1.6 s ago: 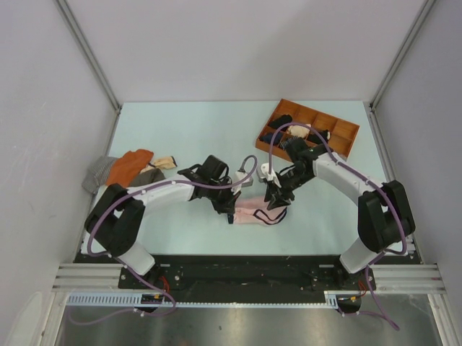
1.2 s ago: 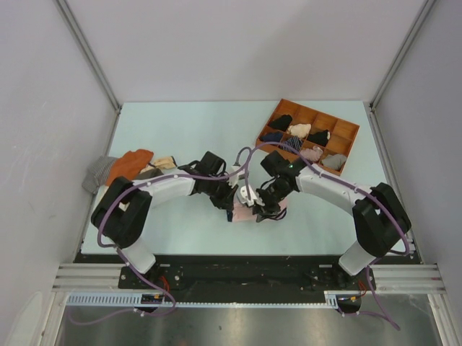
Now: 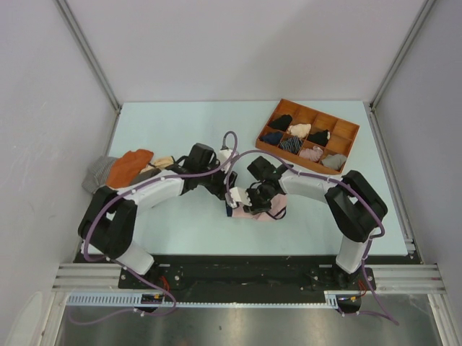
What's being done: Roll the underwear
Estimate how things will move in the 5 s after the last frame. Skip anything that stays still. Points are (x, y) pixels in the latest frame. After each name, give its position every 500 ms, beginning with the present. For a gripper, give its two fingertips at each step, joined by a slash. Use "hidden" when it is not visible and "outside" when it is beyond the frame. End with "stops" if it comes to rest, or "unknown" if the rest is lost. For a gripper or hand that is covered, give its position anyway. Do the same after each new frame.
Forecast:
pink underwear with dark trim: (257, 209) (257, 209) (257, 209) (253, 210) (247, 206) (237, 193) (232, 186) (235, 185) (235, 185) (235, 185) (242, 191)
robot's left gripper: (225, 186)/(235, 196) (231, 197)/(240, 206) (236, 199)/(242, 206) (239, 208)/(239, 208) (231, 205)/(231, 205) (224, 207)/(224, 207) (221, 193)/(221, 193) (234, 201)/(234, 201) (235, 201)/(235, 201) (231, 207)/(232, 196) (215, 207)/(224, 199)
robot's right gripper: (254, 214)/(252, 210) (254, 213)/(253, 209) (254, 213)/(253, 209) (254, 213)/(252, 207) (264, 198)/(263, 186) (267, 205)/(265, 194) (257, 197)/(258, 186) (249, 217)/(243, 202) (244, 213)/(239, 200) (239, 207)/(239, 206) (247, 216)/(247, 214)

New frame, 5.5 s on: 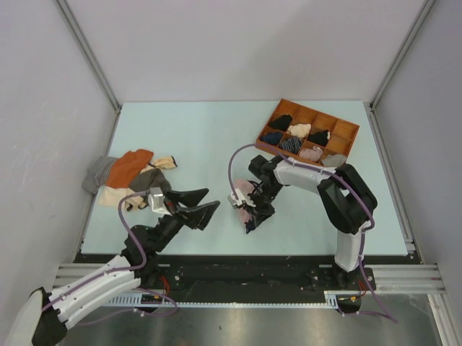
pink underwear with dark trim: (245, 204) (246, 203) (248, 201) (248, 201) (248, 201) (248, 199) (251, 198) (252, 196) (253, 197) stops
robot's left gripper: (209, 189)/(219, 201) (231, 220)/(241, 239) (241, 222)/(248, 242) (248, 215)/(255, 234) (248, 213)/(253, 227) (252, 221)/(252, 221) (249, 220)/(249, 220) (251, 211)/(251, 211) (252, 211)/(252, 211) (252, 211)/(252, 211) (239, 200)/(244, 202)
robot's right gripper: (255, 225)/(255, 224) (255, 223)/(255, 222) (257, 222)/(257, 221) (257, 222)/(257, 221) (257, 222)/(257, 222) (258, 222)/(257, 220) (263, 200)/(261, 195) (269, 217)/(263, 205) (264, 222)/(256, 210) (262, 216)/(255, 205) (257, 208)/(257, 207)

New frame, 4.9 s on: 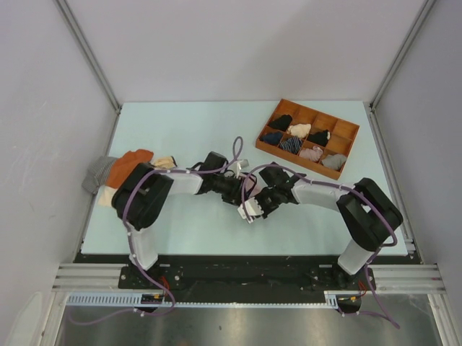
pink underwear with dark trim: (253, 198) (252, 204) (252, 206) (252, 205) (254, 203) (257, 201) (259, 200) (259, 200) (258, 200) (258, 203) (261, 206)
robot's left gripper: (247, 207)/(251, 207) (226, 208)/(233, 214) (240, 217)/(246, 236) (252, 214)/(256, 233) (256, 221)/(256, 222) (252, 219)/(252, 219) (255, 214)/(255, 214) (255, 214)/(255, 214) (254, 212)/(256, 213) (235, 195)/(242, 204) (250, 208)/(254, 224)
robot's right gripper: (257, 208)/(256, 207) (259, 216)/(259, 216) (260, 222)/(260, 222) (262, 221)/(262, 221) (263, 221)/(263, 220) (274, 201)/(273, 196) (270, 222)/(263, 209) (267, 220)/(260, 207) (267, 211)/(264, 207) (267, 214)/(267, 213) (268, 221)/(267, 220)

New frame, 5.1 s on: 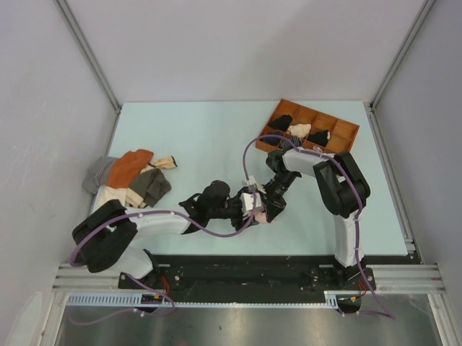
pink underwear with dark trim: (261, 207) (262, 206) (265, 208) (264, 208) (264, 208) (265, 209) (266, 214) stops
robot's left gripper: (256, 206)/(259, 222) (256, 214)/(258, 226) (258, 217)/(258, 217) (260, 216)/(260, 216) (260, 215)/(260, 215) (248, 205)/(252, 212) (237, 200)/(243, 216) (259, 212)/(261, 228) (261, 217)/(261, 225) (262, 218)/(262, 218) (262, 216)/(262, 216)
robot's right gripper: (268, 221)/(267, 220) (268, 220)/(268, 219) (277, 210)/(276, 205) (288, 208)/(285, 197) (271, 218)/(265, 205) (268, 213)/(267, 211) (269, 222)/(268, 220) (270, 223)/(269, 221) (271, 223)/(270, 221) (277, 210)/(275, 204) (281, 200)/(280, 191)

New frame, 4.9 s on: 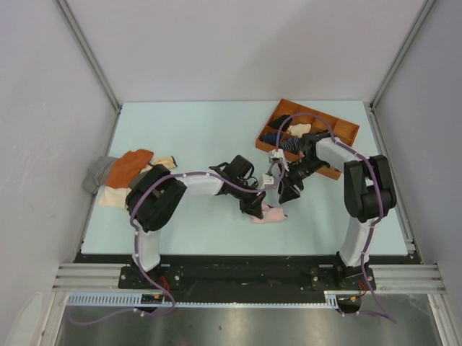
pink underwear with dark trim: (269, 215) (269, 214) (267, 213) (266, 213) (266, 213) (266, 215) (267, 216) (270, 205) (302, 164) (330, 139) (340, 136)
robot's left gripper: (262, 217)/(262, 217) (262, 216)/(262, 216) (260, 216)/(260, 216) (259, 216)/(259, 216) (258, 216)/(258, 216) (259, 216)/(259, 216) (253, 205)/(259, 212) (240, 175)/(248, 184) (209, 157)/(225, 171) (194, 169)/(211, 186) (193, 170)/(210, 186)
robot's right gripper: (280, 202)/(279, 194) (275, 204)/(275, 195) (271, 208)/(273, 201) (268, 209)/(270, 205) (267, 211)/(269, 209) (266, 212)/(267, 212) (269, 215)/(269, 215) (272, 210)/(272, 210) (296, 173)/(296, 173) (339, 138)/(339, 138) (345, 140)/(345, 139)

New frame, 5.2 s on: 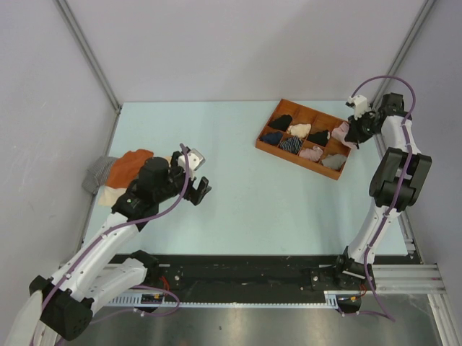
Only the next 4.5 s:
pink underwear with dark trim: (344, 135) (341, 137) (338, 141) (337, 144) stops
robot's right gripper: (347, 138)/(348, 138) (344, 140)/(345, 140) (338, 150)/(338, 150) (337, 151)/(342, 149) (339, 146)/(347, 141) (334, 136)/(344, 130) (334, 143)/(342, 138) (333, 144)/(341, 138) (330, 149)/(337, 143) (335, 145)/(336, 144)

